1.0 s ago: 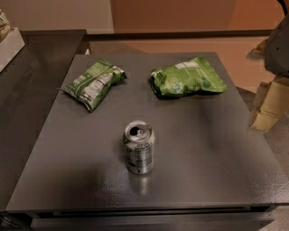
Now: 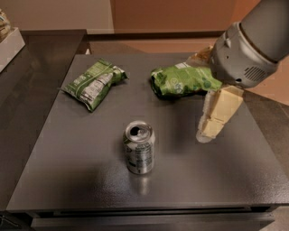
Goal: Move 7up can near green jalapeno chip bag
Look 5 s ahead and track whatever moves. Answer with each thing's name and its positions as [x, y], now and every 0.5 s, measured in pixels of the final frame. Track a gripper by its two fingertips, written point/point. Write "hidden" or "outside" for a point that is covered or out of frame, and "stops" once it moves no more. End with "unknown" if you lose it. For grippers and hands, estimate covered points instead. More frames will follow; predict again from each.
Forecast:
silver 7up can: [139, 148] [139, 148] [139, 148] [139, 148] [139, 148] [140, 141] [144, 129] [136, 106] [122, 89] [110, 86] [105, 87]
robot gripper with tan fingers: [202, 140]/[186, 62] [183, 156]/[163, 79] [164, 172]/[139, 95] [152, 185]/[127, 113] [142, 181]/[121, 120] [133, 161]/[121, 123] [130, 143]/[124, 113] [119, 114]/[118, 89] [104, 93]/[107, 72] [93, 87]/[97, 69] [89, 88]/[93, 70]

